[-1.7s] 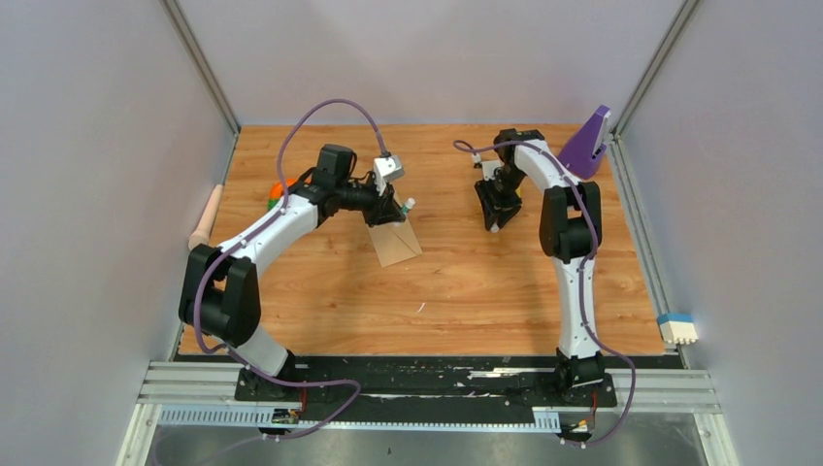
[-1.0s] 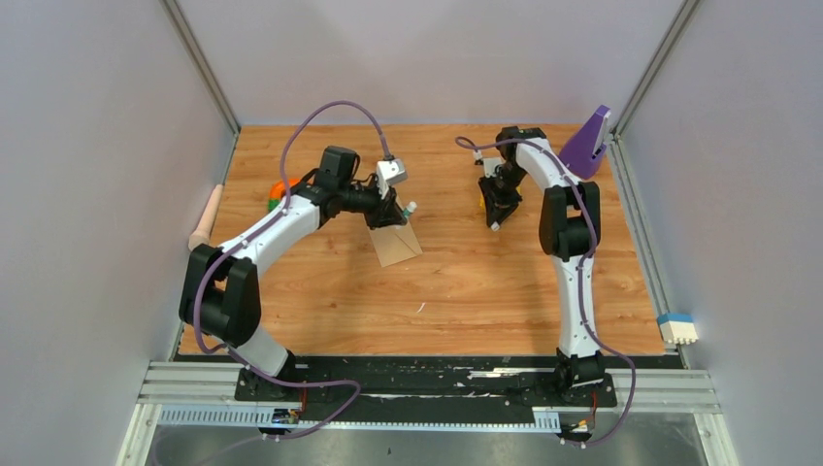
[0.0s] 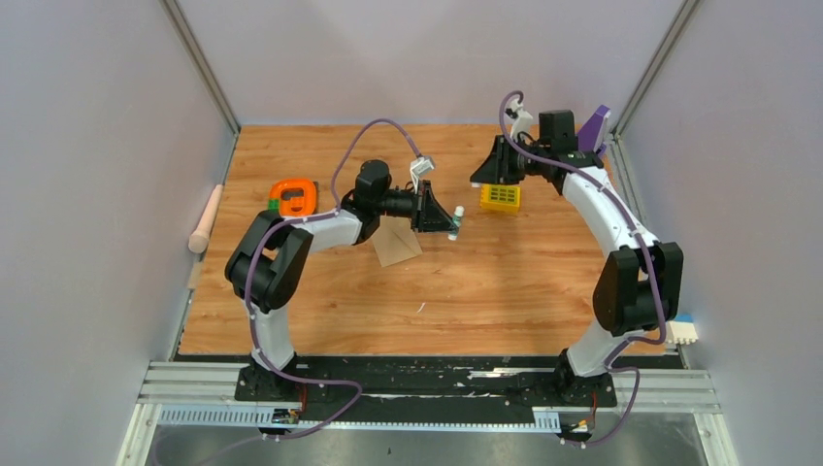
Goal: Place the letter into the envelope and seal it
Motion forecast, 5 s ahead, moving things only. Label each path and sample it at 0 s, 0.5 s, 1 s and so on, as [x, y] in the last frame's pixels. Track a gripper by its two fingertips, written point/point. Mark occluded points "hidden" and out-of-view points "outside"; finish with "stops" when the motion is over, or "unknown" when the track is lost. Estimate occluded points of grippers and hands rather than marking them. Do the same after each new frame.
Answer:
small white glue cap: [475, 184] [469, 180] [465, 189] [464, 193] [462, 198] [460, 201] stops
robot's right gripper: [472, 178]/[476, 178] [467, 169]/[472, 168] [462, 183]/[467, 181] [461, 188]/[466, 186] [461, 189]/[465, 187] stops

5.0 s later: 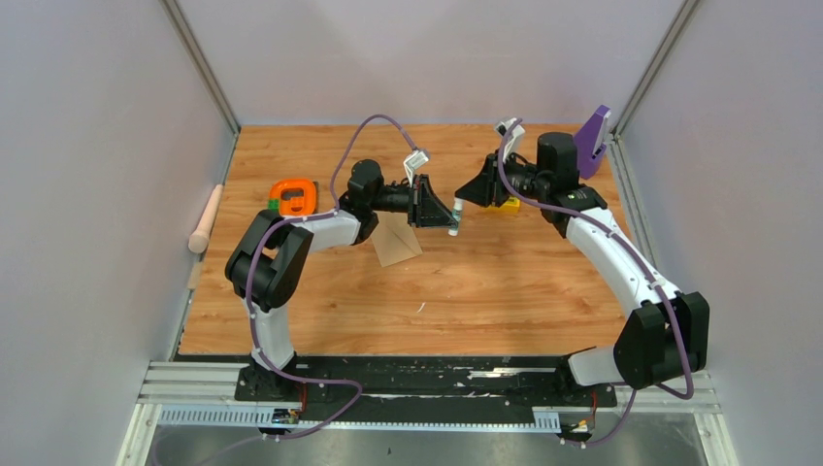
robot's right gripper: [456, 193]/[459, 190] [456, 195]/[460, 193] [453, 203]/[456, 202] [452, 199]/[456, 196] [447, 205]/[452, 202] [454, 191]/[462, 187] [456, 184]/[457, 184] [453, 188]/[454, 188] [446, 187]/[448, 186] [445, 192]/[445, 192] [437, 206]/[438, 206]

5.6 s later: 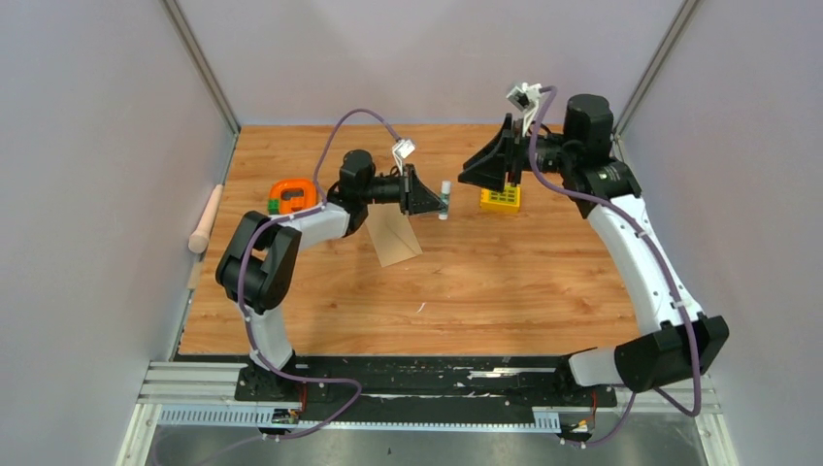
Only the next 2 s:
green and white glue stick: [445, 201] [445, 207] [456, 205] [476, 207] [477, 207]
small white glue cap: [446, 187] [449, 196] [459, 193] [476, 197] [477, 197]
robot's left gripper: [447, 206]/[448, 207] [446, 212]/[448, 212] [456, 211]/[460, 210] [448, 204]/[473, 203] [367, 136]/[398, 157]
robot's right gripper: [459, 176]/[463, 165] [488, 194]/[495, 187] [500, 190]/[508, 182] [505, 189]/[517, 179] [529, 183]/[559, 173]

